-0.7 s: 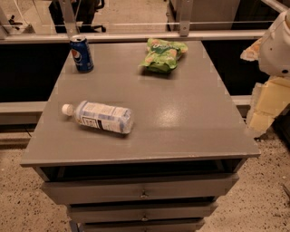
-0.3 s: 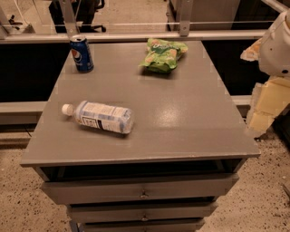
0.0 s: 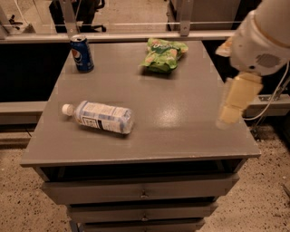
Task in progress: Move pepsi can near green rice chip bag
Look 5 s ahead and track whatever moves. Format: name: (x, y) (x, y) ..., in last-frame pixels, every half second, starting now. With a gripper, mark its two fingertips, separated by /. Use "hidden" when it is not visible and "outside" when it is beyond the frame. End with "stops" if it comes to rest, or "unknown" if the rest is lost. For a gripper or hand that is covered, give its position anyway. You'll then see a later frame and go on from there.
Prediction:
robot gripper: (222, 126)/(220, 114) (170, 109)/(169, 98) (149, 101)/(149, 91) (134, 94)/(136, 84) (106, 79)/(109, 70) (84, 69)/(89, 59) (72, 67)/(79, 54) (67, 66)/(75, 53) (62, 66)/(71, 51) (65, 58)/(73, 48) (71, 50)/(76, 44)

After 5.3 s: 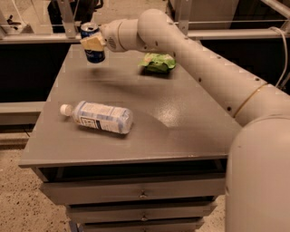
blue pepsi can: (93, 43) (119, 41) (132, 36) (139, 29) (159, 28) (185, 29) (195, 38) (194, 48) (188, 53) (186, 56) (185, 57)
robot gripper: (82, 43)/(86, 38) (108, 41)/(112, 35) (121, 36)/(125, 30) (128, 30)/(131, 24) (147, 29)/(150, 23) (173, 31)/(176, 25) (182, 40)/(185, 33) (181, 49)/(184, 42) (176, 52)/(179, 45) (171, 54)/(177, 43) (174, 56)/(179, 44)

